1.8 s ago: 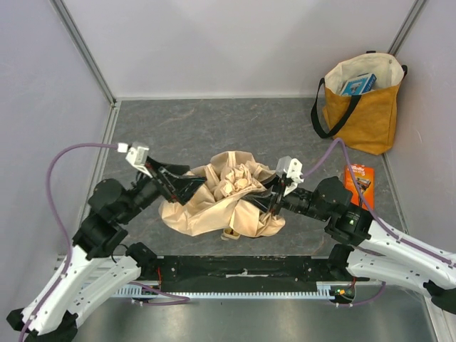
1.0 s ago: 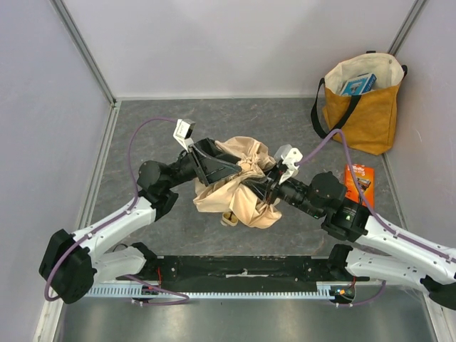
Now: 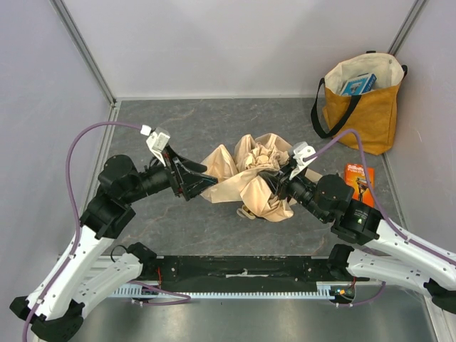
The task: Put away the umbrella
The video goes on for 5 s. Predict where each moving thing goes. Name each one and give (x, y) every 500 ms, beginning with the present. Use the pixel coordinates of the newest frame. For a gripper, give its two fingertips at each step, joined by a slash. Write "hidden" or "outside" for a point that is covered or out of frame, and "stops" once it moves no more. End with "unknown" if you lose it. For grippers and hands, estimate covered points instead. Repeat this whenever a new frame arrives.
beige folding umbrella: (254, 177) (255, 176) (260, 172) (275, 131) (279, 105) (263, 146) (260, 168) (255, 180) (245, 185) (240, 191) (239, 192)
robot's left gripper: (208, 167)/(218, 178) (215, 183)/(221, 188) (214, 167)/(215, 167) (190, 154)/(208, 156) (163, 169)/(179, 170) (162, 179)/(178, 179) (162, 184)/(176, 183) (163, 197)/(176, 190) (195, 222)/(207, 211) (204, 219)/(211, 202) (207, 213)/(211, 196)
robot's right gripper: (260, 170)/(263, 167) (260, 166)/(264, 163) (261, 175)/(264, 172) (264, 128)/(269, 126) (261, 87)/(263, 84) (241, 168)/(241, 165) (244, 196)/(244, 192) (235, 197)/(236, 194) (220, 203)/(221, 201) (216, 211)/(217, 209) (215, 211)/(216, 210)

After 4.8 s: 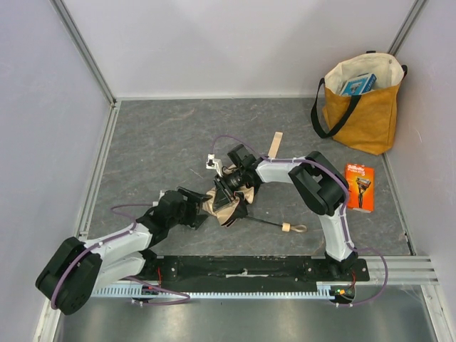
robot's left gripper: (206, 214)/(210, 196) (212, 210)/(214, 193) (214, 203)/(215, 194) (215, 199)/(215, 195) (218, 199)/(218, 194) stops
robot's right gripper: (215, 211)/(216, 210) (215, 210)/(216, 209) (216, 208)/(216, 207) (216, 205)/(217, 203) (213, 210)/(223, 199) (226, 197)/(242, 183) (239, 206)/(263, 202) (249, 224)/(261, 224) (236, 222)/(251, 220) (226, 215)/(226, 215) (241, 212)/(245, 209)

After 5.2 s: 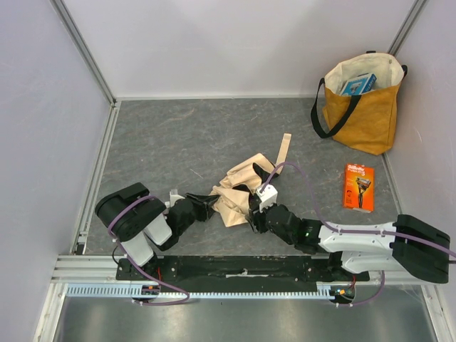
robot's left gripper: (219, 201)/(219, 196) (219, 201)/(219, 196) (218, 202)/(219, 197) (218, 202)/(219, 197) (218, 203)/(219, 198) (218, 203)/(219, 198) (218, 203)/(219, 198) (218, 204)/(219, 199) (214, 209)/(215, 203) (209, 205)/(210, 199) (198, 205)/(200, 191)
robot's right gripper: (246, 216)/(255, 210) (250, 210)/(266, 204) (236, 217)/(244, 213) (232, 196)/(232, 196) (240, 204)/(250, 197) (245, 204)/(264, 195) (222, 190)/(238, 172) (223, 215)/(231, 194) (222, 217)/(229, 196) (216, 210)/(221, 201) (208, 208)/(213, 201)

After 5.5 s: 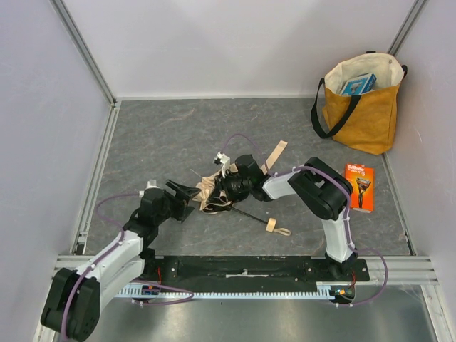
robot's left gripper: (193, 206)/(199, 190) (202, 203)/(207, 187) (209, 200)/(213, 185) (207, 196)/(210, 182) (208, 193)/(209, 187) (208, 194)/(210, 188) (207, 196)/(209, 190) (209, 196)/(211, 189) stops
robot's right gripper: (210, 204)/(213, 200) (211, 201)/(213, 200) (211, 201)/(212, 200) (211, 202)/(213, 201) (211, 202)/(213, 202) (210, 201)/(219, 198) (216, 191)/(230, 177) (210, 221)/(217, 198) (217, 211)/(223, 191) (215, 203)/(224, 182) (215, 201)/(223, 187)

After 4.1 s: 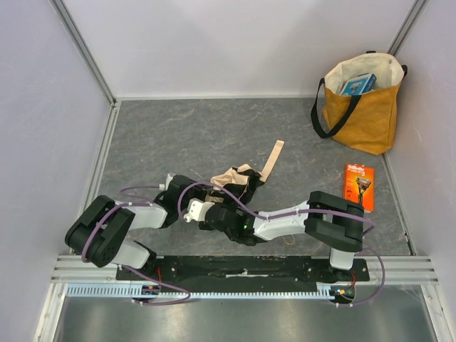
robot's left gripper: (211, 196)/(214, 189) (211, 196)/(214, 189) (211, 196)/(214, 189) (205, 196)/(208, 189) (185, 202)/(194, 187) (188, 206)/(197, 191) (195, 199)/(202, 182) (201, 191)/(202, 188) (202, 199)/(204, 194) (201, 201)/(204, 196) (190, 203)/(200, 187)
robot's right gripper: (217, 211)/(224, 190) (215, 205)/(223, 185) (216, 200)/(222, 189) (210, 202)/(215, 194) (209, 200)/(213, 194) (206, 199)/(210, 194) (203, 199)/(208, 194) (205, 197)/(209, 192) (205, 213)/(216, 196) (211, 202)/(215, 198) (210, 198)/(212, 196)

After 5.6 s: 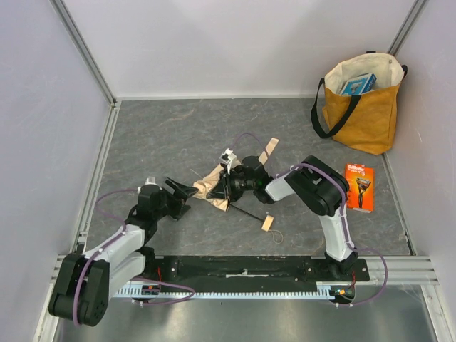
beige folding umbrella: (227, 186) (227, 189) (229, 189) (230, 192) (231, 197) (232, 201) (226, 193) (223, 189) (225, 190) (227, 190) (229, 196)
robot's left gripper: (189, 206)/(197, 190) (203, 203)/(210, 188) (206, 197)/(208, 191) (207, 202)/(210, 195) (207, 205)/(211, 199) (203, 210)/(208, 202) (184, 207)/(192, 192) (195, 207)/(203, 191) (204, 200)/(208, 182) (204, 194)/(206, 188) (203, 201)/(206, 194)
robot's right gripper: (210, 199)/(211, 197) (211, 203)/(212, 202) (211, 201)/(215, 199) (209, 217)/(221, 199) (214, 205)/(220, 198) (211, 212)/(217, 205) (211, 197)/(215, 192) (208, 201)/(210, 199) (208, 200)/(210, 197) (207, 200)/(210, 197) (203, 217)/(215, 199)

